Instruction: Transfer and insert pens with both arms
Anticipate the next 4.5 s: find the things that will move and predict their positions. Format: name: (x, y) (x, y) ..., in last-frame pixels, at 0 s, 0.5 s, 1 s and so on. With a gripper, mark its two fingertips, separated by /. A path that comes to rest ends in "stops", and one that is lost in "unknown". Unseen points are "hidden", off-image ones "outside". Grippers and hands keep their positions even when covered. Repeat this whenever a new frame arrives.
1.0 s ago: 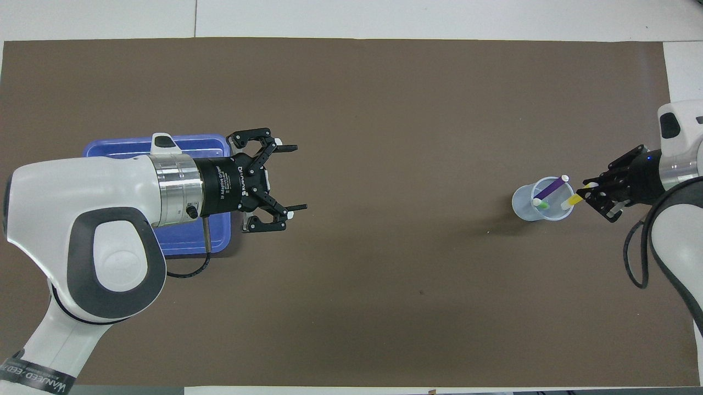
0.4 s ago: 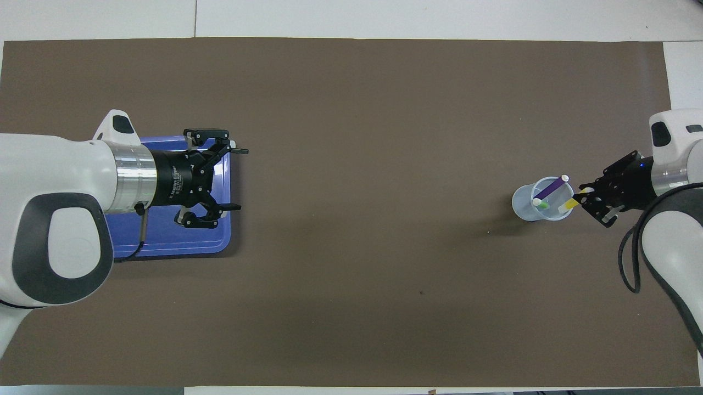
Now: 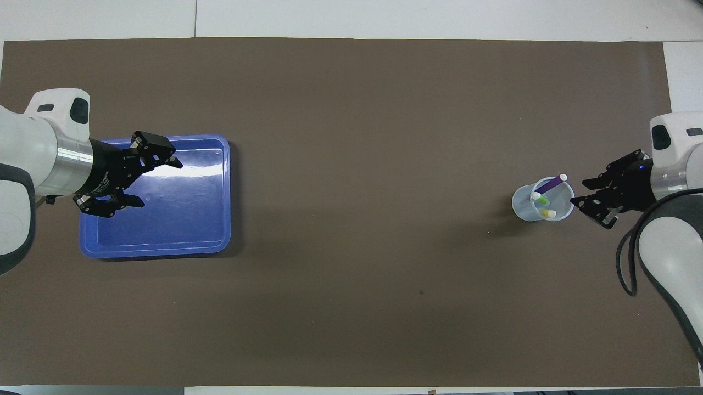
robot's left gripper: (176, 163)/(141, 199) (125, 178)/(69, 194) (103, 201)/(44, 202) (119, 181)/(61, 185) (109, 180)/(50, 180) (109, 179)/(50, 180) (103, 179)/(45, 180) stops
robot's right gripper: (586, 186)/(576, 201) (609, 171)/(581, 209) (636, 182)/(592, 204) (667, 195)/(612, 203) (664, 197)/(608, 200) (675, 179)/(618, 181) (691, 174)/(632, 175) (697, 175)/(638, 175) stops

